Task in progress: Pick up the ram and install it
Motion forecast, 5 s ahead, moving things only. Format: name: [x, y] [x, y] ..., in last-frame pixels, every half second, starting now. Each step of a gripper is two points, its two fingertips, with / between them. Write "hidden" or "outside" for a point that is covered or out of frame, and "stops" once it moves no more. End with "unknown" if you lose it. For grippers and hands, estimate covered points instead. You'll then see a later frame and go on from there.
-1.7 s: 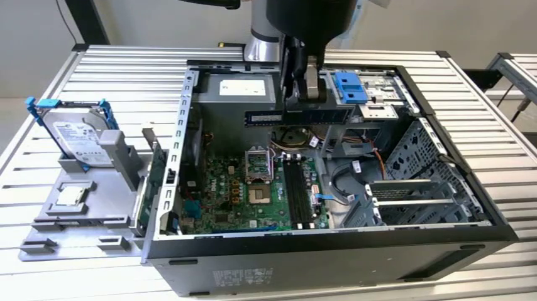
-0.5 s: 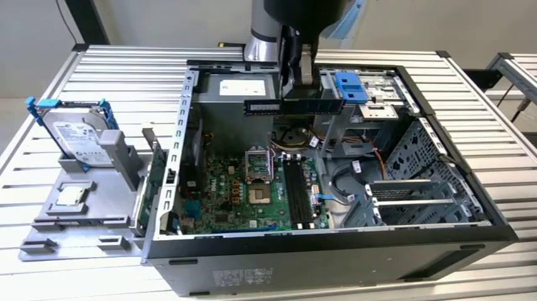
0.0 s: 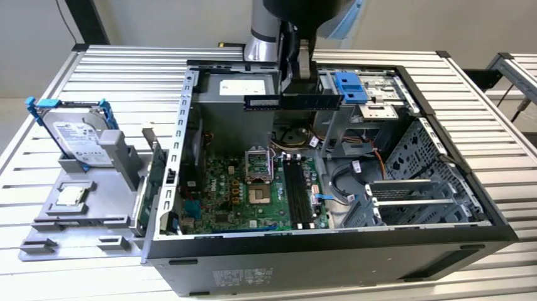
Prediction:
RAM stick: [293, 102] [292, 101] [294, 100] [297, 99] [310, 99] [317, 99] stops
gripper: [286, 100]/[286, 100] [286, 100]/[286, 100] [286, 99]/[286, 99] [291, 98]/[291, 98] [304, 98]/[304, 98] [310, 98]/[310, 98] stops

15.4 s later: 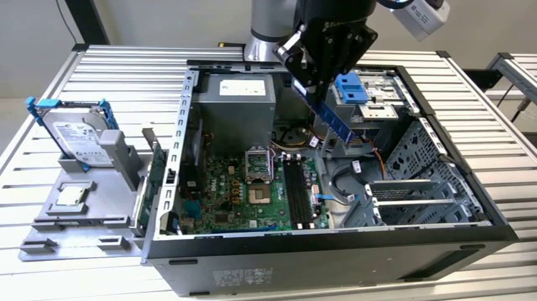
RAM stick: [321, 110] [321, 111] [321, 112] [320, 113] [319, 114] [319, 116] [318, 117] [318, 117] [318, 119] [319, 124] [320, 129]
gripper: [315, 101]/[315, 101] [315, 102]/[315, 102] [315, 102]/[315, 102] [315, 102]/[315, 102] [315, 103]/[315, 103] [315, 103]/[315, 103] [315, 103]/[315, 103] [315, 103]/[315, 103] [316, 105]/[316, 105] [317, 109]/[317, 109] [318, 113]/[318, 113]

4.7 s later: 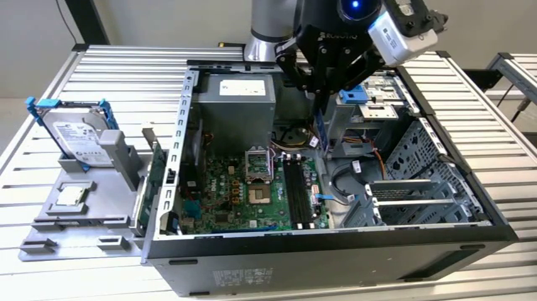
RAM stick: [320, 126] [321, 131] [321, 131] [320, 133] [320, 136] [318, 140] [318, 145] [317, 149] stops
gripper: [318, 111]/[318, 111] [318, 114]/[318, 114] [318, 114]/[318, 114] [318, 115]/[318, 115] [317, 119]/[317, 119] [317, 123]/[317, 123] [316, 127]/[316, 127] stops

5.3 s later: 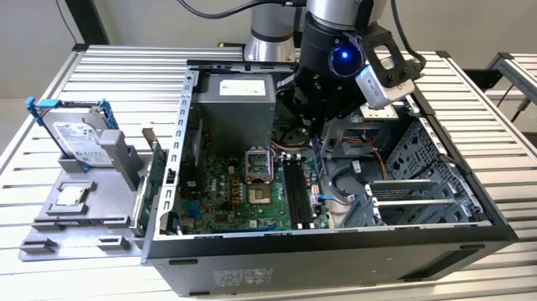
RAM stick: [315, 150] [315, 153] [313, 157] [311, 161] [310, 164] [309, 167] [307, 170] [306, 173] [305, 175] [304, 177] [304, 179]
gripper: [314, 133]/[314, 133] [313, 137]/[313, 137] [312, 141]/[312, 141] [311, 145]/[311, 145] [309, 148]/[309, 148] [309, 151]/[309, 151] [308, 155]/[308, 155] [307, 158]/[307, 158] [306, 161]/[306, 161] [305, 164]/[305, 164] [304, 167]/[304, 167]

